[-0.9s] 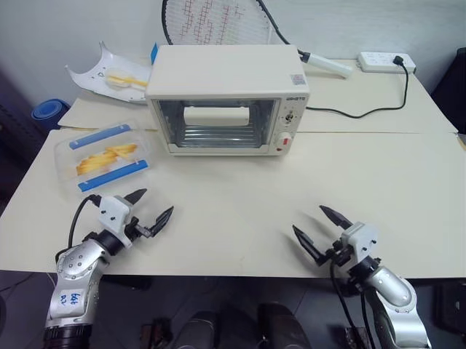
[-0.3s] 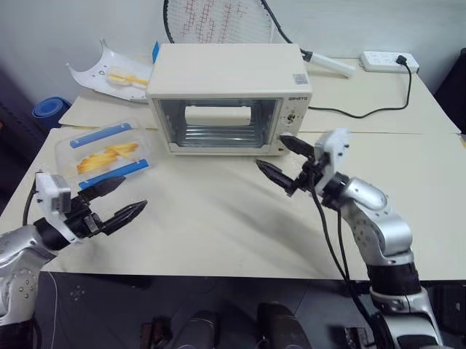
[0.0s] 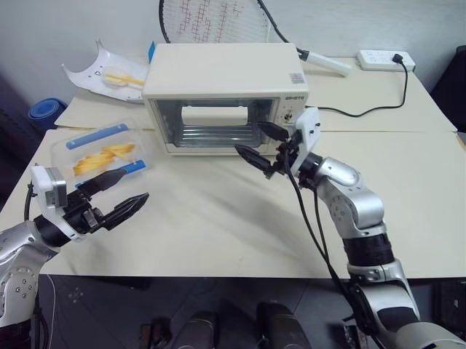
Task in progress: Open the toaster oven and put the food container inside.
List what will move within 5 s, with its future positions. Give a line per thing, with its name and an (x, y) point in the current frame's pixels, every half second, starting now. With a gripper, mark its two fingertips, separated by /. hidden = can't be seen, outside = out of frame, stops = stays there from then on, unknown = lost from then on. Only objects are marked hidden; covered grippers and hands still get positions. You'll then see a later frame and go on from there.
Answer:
glass toaster oven door: (216, 124) (209, 137) (211, 156) (216, 173) (217, 180) (220, 180) (216, 180) (211, 180) stops
clear food container with blue clips and fries: (101, 157) (95, 159) (95, 159) (101, 158) (101, 158) (107, 155) (100, 159) (91, 163) (85, 161) (132, 180) (195, 164)
left gripper: (126, 170)/(149, 193) (128, 173)/(151, 192) (135, 129)/(138, 132) (172, 164)/(173, 167) (170, 185)/(175, 190) (37, 204)/(63, 201) (32, 149)/(36, 153) (47, 167)/(49, 171) (43, 167)/(43, 171) (89, 174)/(90, 178) (152, 159)/(153, 162)
right gripper: (257, 124)/(234, 145) (237, 143)/(220, 174) (234, 165)/(223, 201) (276, 202)/(263, 232) (307, 171)/(288, 203) (281, 161)/(262, 198) (277, 161)/(260, 200) (279, 161)/(261, 199) (278, 159)/(260, 196) (280, 161)/(263, 198) (286, 165)/(267, 199)

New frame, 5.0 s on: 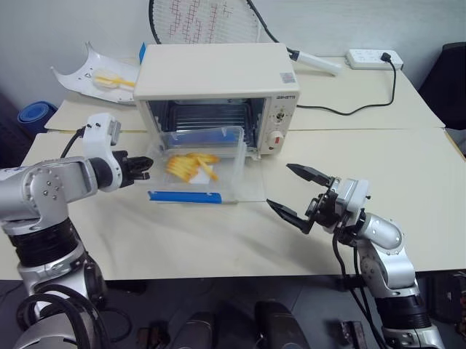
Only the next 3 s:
clear food container with blue clips and fries: (195, 164) (202, 170) (212, 169) (212, 143) (204, 127) stops
left gripper: (152, 159)/(153, 162) (158, 135)/(159, 138) (166, 193)/(167, 196) (178, 174)/(179, 176) (179, 152)/(181, 154) (154, 189)/(160, 217) (137, 192)/(148, 226)
right gripper: (286, 165)/(267, 199) (291, 169)/(269, 204) (247, 214)/(243, 221) (243, 176)/(242, 178) (234, 149)/(233, 151) (278, 175)/(277, 177) (263, 190)/(263, 193)

